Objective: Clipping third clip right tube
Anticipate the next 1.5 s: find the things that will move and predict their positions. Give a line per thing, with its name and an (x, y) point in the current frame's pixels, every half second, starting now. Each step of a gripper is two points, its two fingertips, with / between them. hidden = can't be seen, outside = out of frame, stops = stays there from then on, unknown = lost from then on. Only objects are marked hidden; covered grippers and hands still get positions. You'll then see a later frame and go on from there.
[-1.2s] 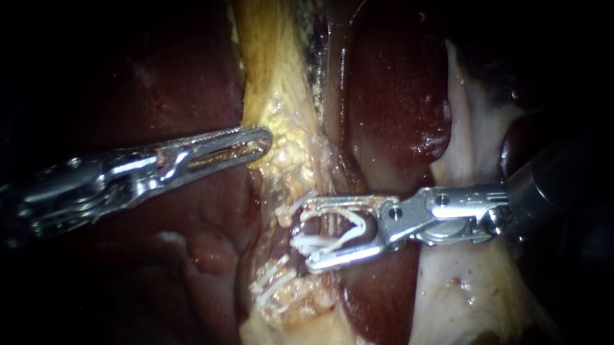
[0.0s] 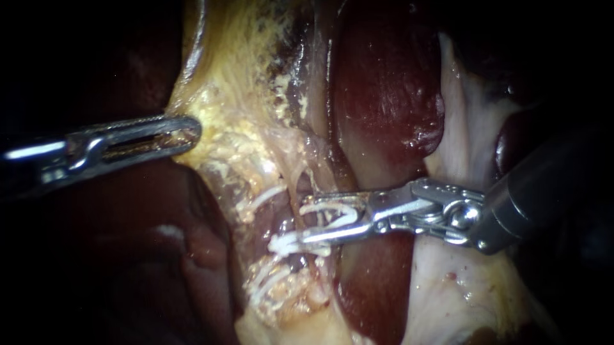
white surgical clip: (325, 222) (307, 219) (293, 217) (285, 214)
right gripper: (301, 198)/(295, 243) (285, 197)/(277, 237) (271, 199)/(262, 234) (260, 207)/(253, 226)

